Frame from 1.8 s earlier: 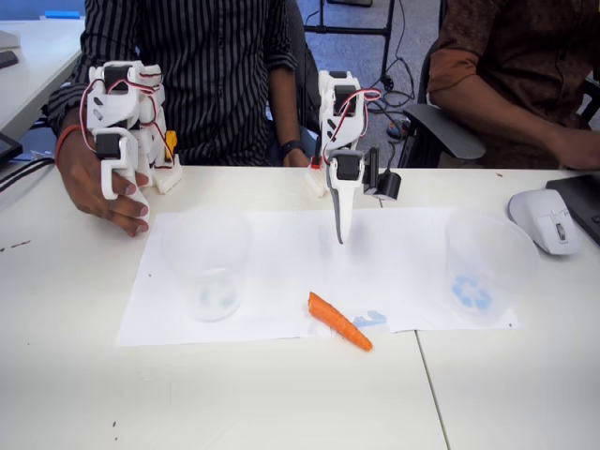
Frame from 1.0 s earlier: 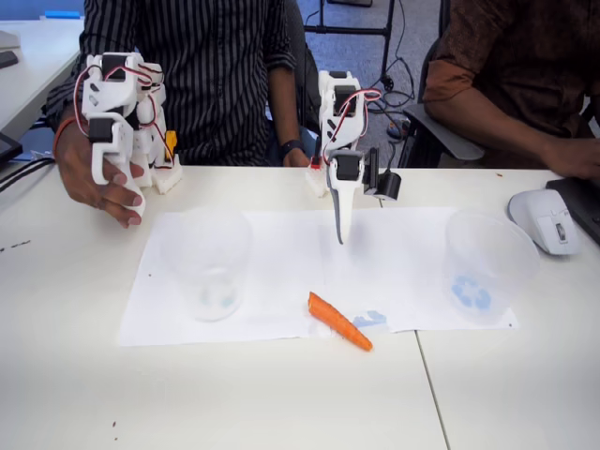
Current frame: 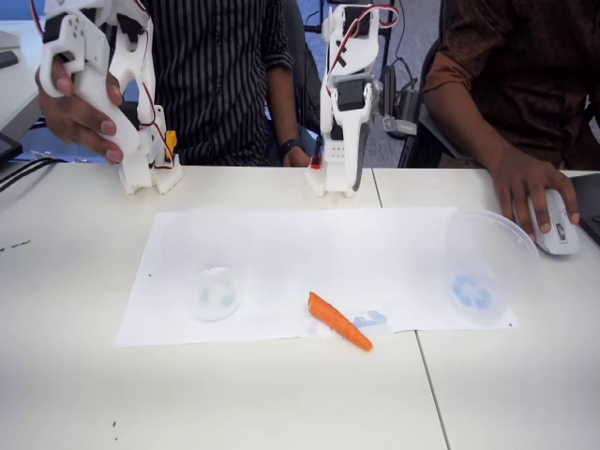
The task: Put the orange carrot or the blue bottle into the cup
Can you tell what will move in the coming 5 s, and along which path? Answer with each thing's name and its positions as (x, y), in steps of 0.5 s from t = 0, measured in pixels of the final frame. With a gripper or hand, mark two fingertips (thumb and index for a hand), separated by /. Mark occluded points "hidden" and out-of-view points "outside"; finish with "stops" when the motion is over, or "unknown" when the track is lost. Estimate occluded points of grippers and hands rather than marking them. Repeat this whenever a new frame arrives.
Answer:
white computer mouse: (545, 221) (550, 225) (556, 226) (557, 227) (554, 225) (550, 224) (550, 223) (554, 222) (553, 223) (555, 226) (556, 228)
robot gripper: (350, 192)/(355, 191) (354, 209)/(358, 210) (336, 233)/(343, 227) (337, 235)/(345, 228) (335, 239)/(344, 231) (334, 243)/(343, 234) (332, 252)/(341, 242) (330, 265)/(339, 254) (327, 269)/(338, 255) (319, 287)/(334, 263) (312, 303)/(329, 272)
hand on the left: (119, 101)/(68, 91) (102, 108)/(47, 109) (84, 112)/(26, 128) (81, 120)/(21, 145) (79, 113)/(29, 149) (78, 106)/(38, 152) (82, 115)/(37, 168) (94, 141)/(24, 197) (95, 147)/(25, 204) (99, 160)/(37, 221) (100, 172)/(46, 237)
middle hand with wristwatch: (310, 166)/(306, 180) (311, 166)/(307, 180) (311, 166)/(307, 180) (311, 166)/(307, 180) (290, 168)/(293, 180) (268, 170)/(280, 180) (256, 171)/(273, 179) (259, 171)/(277, 178) stops
hand on the right: (575, 220)/(546, 231) (576, 228)/(548, 241) (583, 228)/(559, 245) (584, 230)/(560, 247) (580, 229)/(554, 245) (575, 228)/(548, 243) (574, 227)/(547, 242) (577, 226)/(553, 242) (577, 227)/(553, 242) (579, 229)/(554, 245) (581, 231)/(556, 247)

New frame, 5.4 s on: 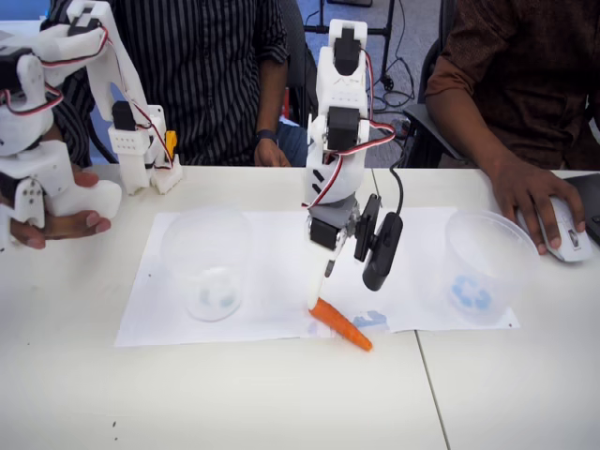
robot gripper: (310, 309)/(327, 278) (311, 315)/(327, 283) (312, 322)/(327, 289) (307, 326)/(323, 294) (308, 331)/(324, 299) (308, 332)/(324, 301) (309, 335)/(325, 302) (310, 337)/(325, 304) (311, 335)/(325, 304) (313, 330)/(325, 304) (315, 325)/(325, 304)
hand on the left: (97, 179)/(43, 246) (99, 190)/(46, 258) (99, 202)/(47, 270) (98, 209)/(47, 279) (100, 215)/(49, 286) (100, 218)/(48, 290) (100, 223)/(48, 297) (99, 227)/(54, 297) (97, 226)/(57, 290) (94, 225)/(57, 285) (92, 224)/(56, 281)
hand on the right: (581, 231)/(556, 247) (581, 231)/(556, 247) (581, 231)/(556, 247) (581, 225)/(554, 241) (595, 186)/(590, 202) (598, 177)/(598, 193) stops

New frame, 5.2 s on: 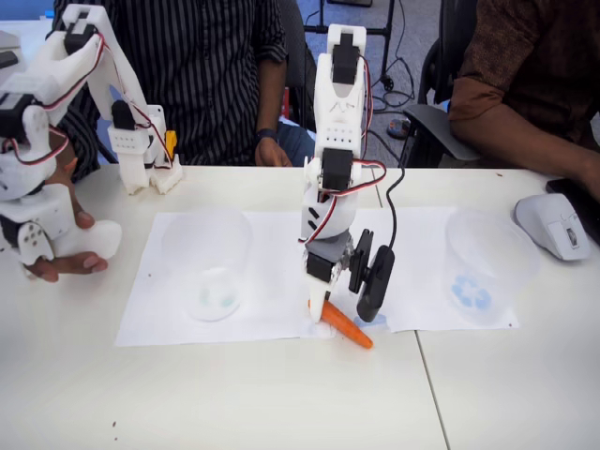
robot gripper: (316, 323)/(325, 304) (316, 318)/(325, 301) (316, 308)/(325, 295) (317, 308)/(326, 290) (312, 315)/(326, 286) (312, 317)/(326, 286) (307, 323)/(322, 291) (301, 330)/(319, 295) (315, 337)/(330, 303) (305, 333)/(322, 299) (306, 334)/(322, 299)
hand on the left: (91, 224)/(56, 279) (84, 190)/(39, 240) (87, 184)/(37, 235) (99, 190)/(45, 247) (102, 193)/(47, 251) (99, 200)/(37, 268) (97, 210)/(37, 278) (96, 221)/(37, 287) (104, 222)/(47, 288) (95, 223)/(33, 286) (95, 224)/(38, 285)
hand on the right: (598, 180)/(598, 198) (598, 175)/(598, 192) (598, 168)/(598, 187) (596, 163)/(598, 175) (597, 161)/(598, 173) (598, 160)/(598, 172) (598, 161)/(598, 176) (597, 163)/(598, 180) (597, 163)/(598, 181) (598, 160)/(598, 173) (598, 162)/(598, 175)

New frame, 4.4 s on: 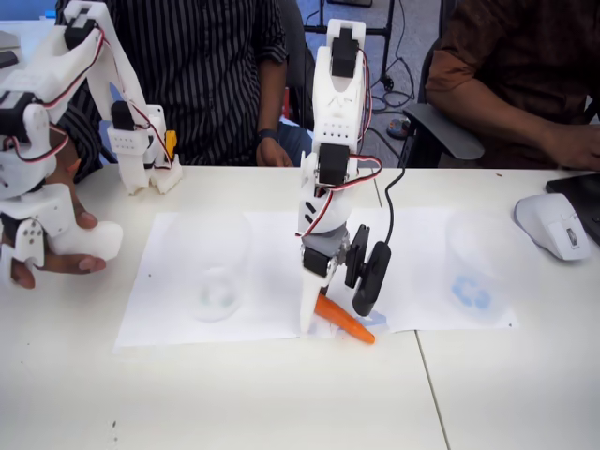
orange carrot: (339, 317) (339, 317) (339, 317) (339, 317) (340, 316) (341, 316) (342, 314) (347, 283) (335, 208) (291, 172) (263, 175)
robot gripper: (305, 333)/(322, 299) (306, 334)/(322, 299) (307, 329)/(322, 299) (311, 322)/(322, 299) (313, 318)/(323, 299) (313, 317)/(323, 299) (313, 316)/(323, 298) (317, 287)/(327, 269) (301, 211)/(315, 195) (260, 172)/(281, 161) (234, 170)/(255, 162)
hand on the left: (95, 223)/(32, 286) (96, 224)/(37, 286) (94, 222)/(44, 281) (94, 222)/(51, 272) (94, 222)/(53, 267) (92, 217)/(52, 259) (85, 193)/(42, 227) (73, 135)/(20, 145) (60, 82)/(6, 82) (24, 67)/(1, 79) outside
hand on the right: (598, 159)/(598, 172) (598, 161)/(598, 174) (596, 163)/(598, 176) (596, 168)/(598, 182) (596, 170)/(598, 186) (596, 171)/(598, 188) (596, 171)/(598, 188) (598, 165)/(598, 177) stops

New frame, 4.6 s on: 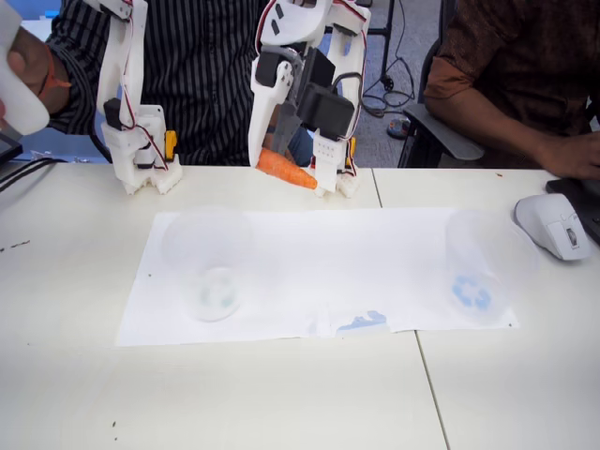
orange carrot: (285, 169) (259, 176) (234, 182) (219, 200) (217, 206) (214, 213) (212, 215) (205, 277) stops
robot gripper: (254, 168)/(276, 157) (231, 170)/(252, 163) (209, 172)/(229, 169) (195, 185)/(217, 184) (191, 193)/(212, 190) (187, 202)/(208, 196) (185, 204)/(206, 199) (180, 207)/(203, 205) (175, 206)/(203, 205) (176, 203)/(204, 203) (184, 196)/(207, 197)
middle hand with wristwatch: (261, 171)/(279, 178) (262, 170)/(281, 177) (264, 169)/(282, 176) (264, 169)/(283, 175) (264, 169)/(283, 175) (264, 169)/(283, 175) (264, 169)/(283, 175) (264, 169)/(283, 175) (268, 168)/(287, 174) (280, 162)/(298, 170) (305, 150)/(320, 163)

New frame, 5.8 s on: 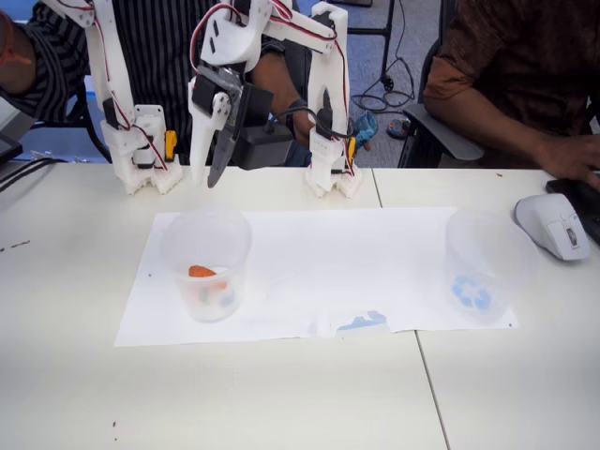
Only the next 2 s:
blue plastic bottle: (361, 131) (369, 103) (370, 100) (366, 108) (364, 124)
robot gripper: (197, 186)/(210, 188) (236, 203)/(247, 203) (309, 192)/(313, 193) (362, 164)/(360, 169) (356, 172)/(354, 175)
hand on the left: outside outside (70, 51)/(26, 34) (103, 55)/(66, 39) (118, 94)/(84, 80)
middle hand with wristwatch: (345, 131)/(356, 152) (349, 100)/(364, 127) (348, 99)/(361, 126) (347, 104)/(358, 130) (345, 122)/(356, 144)

